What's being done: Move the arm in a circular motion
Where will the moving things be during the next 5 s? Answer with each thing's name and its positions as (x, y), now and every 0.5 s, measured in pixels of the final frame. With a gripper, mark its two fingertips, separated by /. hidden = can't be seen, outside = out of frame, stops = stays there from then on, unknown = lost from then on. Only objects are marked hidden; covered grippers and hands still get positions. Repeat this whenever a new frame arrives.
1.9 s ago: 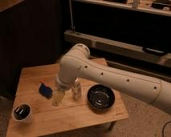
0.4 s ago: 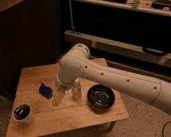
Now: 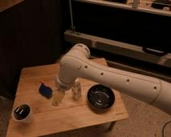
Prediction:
robot's right gripper: (61, 83)/(56, 105) (60, 80)/(56, 102) (59, 64)/(58, 82) (72, 56)/(71, 72) (90, 62)/(88, 79) (96, 74)/(95, 94) (78, 80)/(80, 103) (51, 76)/(55, 99) (40, 67)/(44, 88) (55, 59)/(56, 77) (78, 61)/(77, 78)

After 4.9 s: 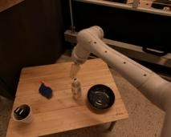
robot's right gripper: (74, 60)/(73, 77) (93, 66)/(91, 84) (98, 79)/(98, 101) (78, 85)/(80, 110) (48, 84)/(53, 109) (39, 73)/(44, 94) (55, 61)/(58, 80) (75, 57)/(76, 73) (94, 62)/(93, 79) (100, 75)/(99, 95) (80, 88)/(81, 113)

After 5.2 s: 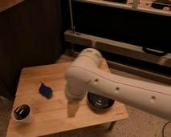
robot's right gripper: (68, 89)/(71, 116) (46, 82)/(51, 105) (53, 68)/(57, 88) (69, 57)/(71, 75) (89, 56)/(88, 72) (96, 58)/(95, 75) (99, 66)/(98, 84) (97, 82)/(95, 104) (79, 94)/(80, 121) (52, 87)/(57, 112) (46, 74)/(51, 96)

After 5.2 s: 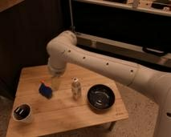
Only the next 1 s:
robot's right gripper: (53, 70)/(57, 89) (73, 63)/(74, 80) (96, 67)/(95, 85)

